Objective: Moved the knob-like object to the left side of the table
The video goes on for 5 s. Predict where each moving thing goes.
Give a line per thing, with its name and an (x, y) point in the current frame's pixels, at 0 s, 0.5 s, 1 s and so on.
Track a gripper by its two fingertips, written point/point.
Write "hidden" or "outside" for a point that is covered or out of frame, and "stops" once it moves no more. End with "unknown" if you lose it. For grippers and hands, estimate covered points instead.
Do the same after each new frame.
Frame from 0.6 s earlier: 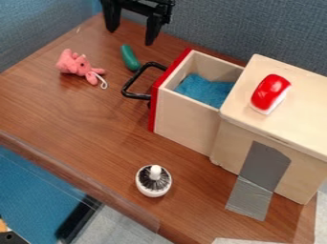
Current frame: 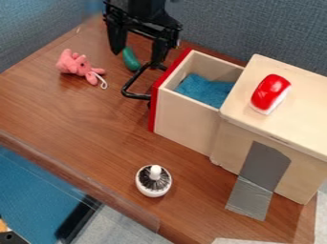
white and black toy mushroom: (153, 181) (153, 181) (153, 181) (153, 181) (153, 181) (142, 182) (130, 183) stops
black robot gripper: (116, 53)/(154, 69) (115, 95)/(151, 117) (115, 136)/(147, 165) (118, 168)/(148, 202) (135, 159)/(167, 190) (135, 163)/(159, 186) (129, 169)/(142, 182) (131, 159)/(139, 164) (121, 149)/(137, 160) (99, 154)/(131, 180) (98, 161)/(130, 189)

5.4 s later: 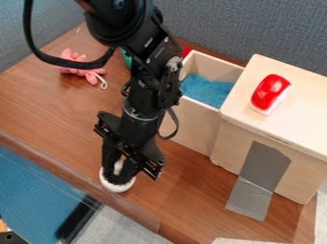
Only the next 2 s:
white and black toy mushroom: (118, 176) (113, 159) (101, 141) (88, 123) (76, 104)
black robot gripper: (107, 176)/(121, 184) (103, 159)/(116, 165) (85, 138)/(106, 146) (67, 118)/(96, 127) (50, 97)/(86, 107)

